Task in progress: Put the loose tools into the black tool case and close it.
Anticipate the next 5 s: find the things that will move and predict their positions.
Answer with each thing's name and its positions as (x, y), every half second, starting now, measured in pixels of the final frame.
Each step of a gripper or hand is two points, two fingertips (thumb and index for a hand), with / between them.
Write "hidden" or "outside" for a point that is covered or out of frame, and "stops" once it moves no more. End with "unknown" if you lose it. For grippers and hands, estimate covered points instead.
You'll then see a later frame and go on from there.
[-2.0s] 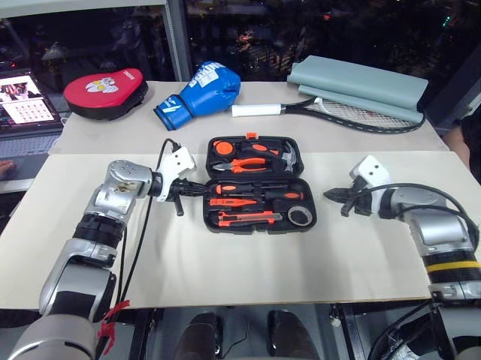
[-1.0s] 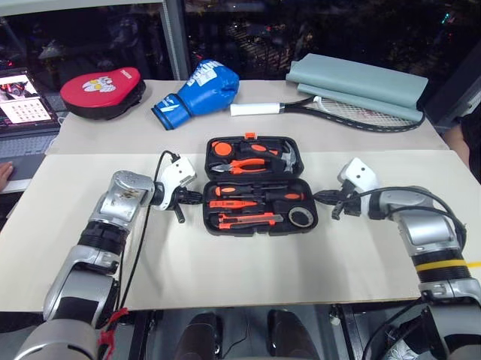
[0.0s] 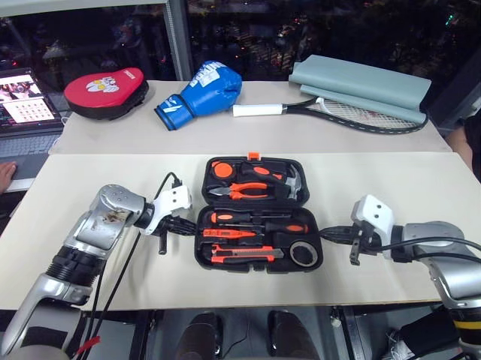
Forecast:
black tool case: (258, 214) (258, 214) (258, 214) (259, 214) (261, 213) (274, 189) (280, 193) (279, 203) (271, 214) (266, 230) (267, 234)
left gripper: (198, 227)/(196, 232) (199, 198)/(198, 200) (213, 187)/(210, 192) (217, 187)/(214, 191) (219, 188)/(216, 192) (225, 170)/(223, 175) (225, 167)/(233, 175) (223, 171)/(229, 181) (211, 173)/(218, 185) (184, 159)/(199, 182) (229, 172)/(232, 180)
right gripper: (318, 232)/(319, 236) (325, 203)/(326, 206) (313, 179)/(316, 184) (300, 191)/(303, 195) (304, 189)/(307, 193) (322, 166)/(324, 170) (332, 177)/(329, 180) (337, 194)/(332, 197) (332, 218)/(327, 225) (327, 274)/(320, 296) (300, 287)/(298, 294)
human hand: (11, 182)/(17, 165) (11, 182)/(17, 166) (9, 181)/(15, 164) (8, 181)/(12, 163) (7, 184)/(9, 168) (7, 182)/(9, 165) (8, 182)/(11, 165) (10, 183)/(14, 168) (5, 187)/(8, 173) outside outside

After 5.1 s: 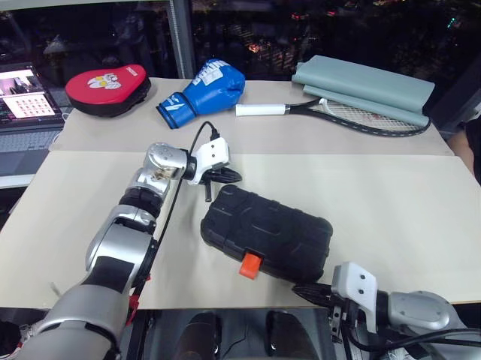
black tool case: (267, 234) (272, 228) stops
left gripper: (241, 176)/(241, 179) (213, 218)/(211, 223) (232, 218)/(229, 222) (252, 217)/(250, 221) (269, 217)/(267, 220) stops
right gripper: (293, 287)/(292, 290) (322, 239)/(321, 243) (316, 249)/(316, 252) (309, 261)/(308, 264) (301, 269)/(301, 272) (310, 278)/(310, 281) (310, 273)/(310, 276) (310, 267)/(310, 271) (309, 264)/(309, 268) (306, 264)/(306, 268) (309, 257)/(310, 261)

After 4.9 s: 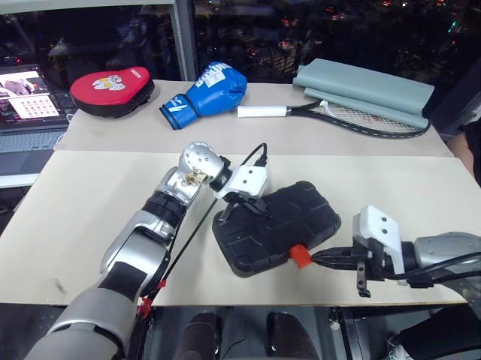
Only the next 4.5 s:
left gripper: (271, 214)/(269, 218) (271, 214)/(269, 218) (271, 214)/(269, 218) (271, 214)/(269, 217) (271, 214)/(269, 217) (273, 214)/(270, 217) (273, 214)/(271, 217) (274, 212)/(271, 215) (262, 209)/(259, 218) (198, 187)/(195, 220)
right gripper: (311, 256)/(312, 259) (300, 262)/(301, 265) (297, 273)/(297, 276) (296, 267)/(295, 270) (295, 264)/(294, 267) (301, 260)/(299, 263) (297, 259)/(296, 263) (295, 251)/(295, 254) (318, 235)/(316, 246) (383, 234)/(375, 274)

